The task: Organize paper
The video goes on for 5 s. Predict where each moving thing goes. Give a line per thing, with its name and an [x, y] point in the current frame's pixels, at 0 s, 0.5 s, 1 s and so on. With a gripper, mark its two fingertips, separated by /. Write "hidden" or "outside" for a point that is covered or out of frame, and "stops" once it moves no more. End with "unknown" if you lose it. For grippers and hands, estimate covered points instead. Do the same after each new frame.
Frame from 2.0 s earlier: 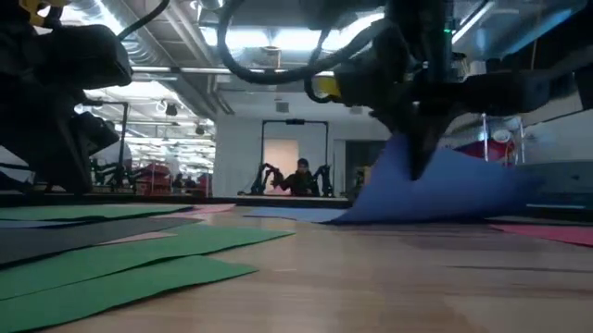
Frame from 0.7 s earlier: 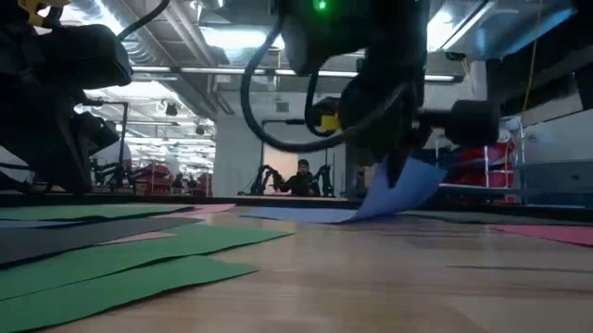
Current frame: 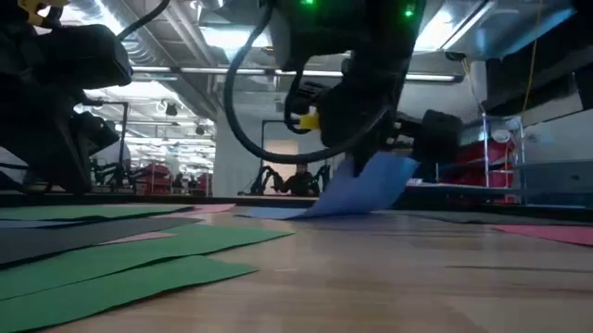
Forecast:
blue paper sheet: [358, 190] [325, 187] [309, 191] [308, 198] [296, 213] [293, 216] [293, 216] [297, 216] stops
left gripper: [83, 193]/[90, 191] [82, 195]/[88, 192] [80, 198]/[87, 195] [80, 199]/[87, 196] [80, 199]/[87, 196] [80, 199]/[87, 196] [132, 181]/[138, 178] [204, 183]/[208, 180] [204, 207]/[209, 204] [199, 217]/[204, 214] [202, 217]/[208, 215]
right gripper: [356, 178]/[354, 173] [333, 164]/[331, 161] [322, 175]/[320, 170] [333, 191]/[318, 176] [363, 212]/[347, 197] [333, 216]/[330, 209] [317, 192]/[313, 187] [337, 212]/[333, 205] [340, 226]/[338, 219] [358, 231]/[357, 223] [375, 229]/[374, 223]

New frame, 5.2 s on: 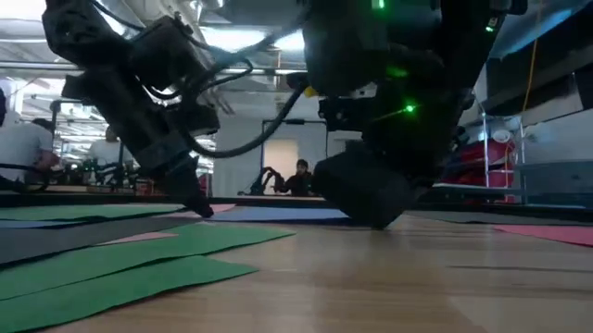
blue paper sheet: [301, 215] [318, 205] [304, 213] [304, 215] [305, 216] [306, 216] [305, 215] [309, 209] [300, 210] [288, 213] [288, 213]
left gripper: [207, 217]/[212, 215] [211, 216]/[217, 214] [212, 216]/[218, 214] [212, 216]/[218, 214] [212, 216]/[218, 214] [211, 216]/[217, 214] [210, 216]/[215, 214] [209, 216]/[215, 214] [216, 202]/[221, 198] [223, 183]/[228, 179] [222, 185]/[227, 181]
right gripper: [379, 229]/[377, 223] [348, 206]/[347, 200] [380, 226]/[378, 219] [369, 201]/[364, 195] [353, 225]/[350, 217] [355, 233]/[355, 226] [369, 230]/[369, 223] [375, 226]/[374, 219] [372, 217]/[370, 210] [368, 206]/[365, 201] [357, 213]/[355, 207]

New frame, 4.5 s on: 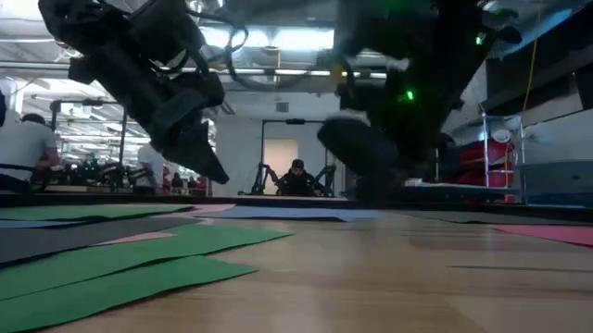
blue paper sheet: [288, 213] [288, 213] [288, 213] [289, 213] [290, 213] [291, 213] [293, 213] [294, 213] [295, 213] [297, 213] [301, 212]
left gripper: [223, 183]/[228, 179] [222, 185]/[227, 181] [220, 187]/[225, 183] [219, 187]/[224, 184] [218, 188]/[223, 184] [217, 189]/[222, 185] [216, 189]/[222, 185] [215, 190]/[221, 186] [214, 190]/[220, 186] [214, 190]/[220, 186] [205, 197]/[211, 193]
right gripper: [368, 206]/[365, 201] [357, 213]/[355, 207] [346, 220]/[345, 214] [336, 213]/[334, 207] [325, 202]/[323, 196] [315, 191]/[311, 186] [310, 205]/[307, 199] [305, 218]/[303, 213] [315, 221]/[314, 216] [330, 221]/[329, 216] [339, 219]/[339, 213]

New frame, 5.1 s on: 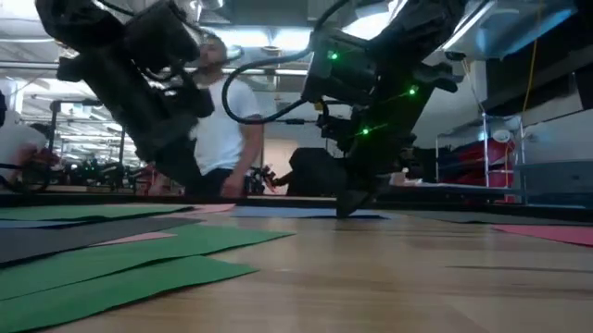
left gripper: [203, 199]/[208, 195] [216, 207]/[221, 204] [241, 211]/[246, 208] [239, 209]/[244, 205] [236, 208]/[240, 204] [231, 205]/[236, 202] [226, 201]/[232, 199] [225, 204]/[231, 201] [229, 205]/[236, 202] stops
right gripper: [341, 218]/[340, 213] [336, 171]/[352, 174] [335, 162]/[356, 167] [352, 177]/[361, 176] [375, 198]/[380, 195] [382, 208]/[386, 205] [385, 215]/[388, 211] [385, 216]/[388, 213] [372, 216]/[376, 212] stops

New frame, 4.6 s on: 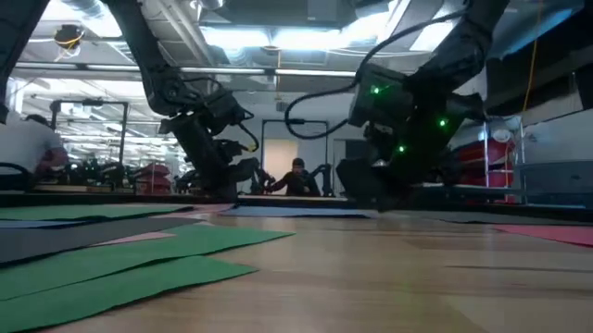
left gripper: [231, 205]/[237, 203] [230, 205]/[237, 203] [230, 205]/[236, 203] [232, 206]/[239, 203] [237, 207]/[242, 205] [239, 208]/[245, 205] [240, 208]/[245, 205] [240, 208]/[246, 205] [241, 208]/[247, 205] [240, 204]/[248, 200] [247, 193]/[253, 190]
right gripper: [380, 213]/[384, 209] [373, 213]/[376, 210] [365, 214]/[369, 211] [364, 211]/[367, 208] [366, 206]/[369, 202] [345, 188]/[350, 186] [316, 204]/[320, 202] [302, 221]/[305, 218] stops

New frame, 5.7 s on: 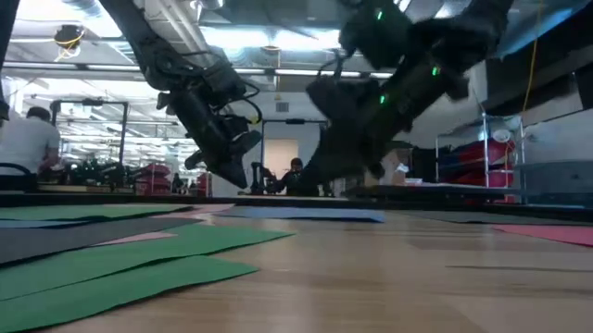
left gripper: [243, 189]/[247, 186] [241, 194]/[245, 191] [241, 196]/[245, 193] [241, 196]/[246, 193] [242, 196]/[246, 193] [247, 186]/[251, 183] [233, 152]/[238, 149] [183, 111]/[188, 107] [124, 90]/[131, 85] [67, 57]/[74, 50] outside
right gripper: [293, 192]/[296, 190] [356, 200]/[361, 197] [386, 211]/[390, 208] [383, 216]/[387, 213] [375, 213]/[379, 210] [362, 199]/[366, 196] [347, 155]/[352, 154] [320, 105]/[325, 108] [287, 64]/[291, 70] [308, 35]/[315, 34] [325, 39]/[332, 37]

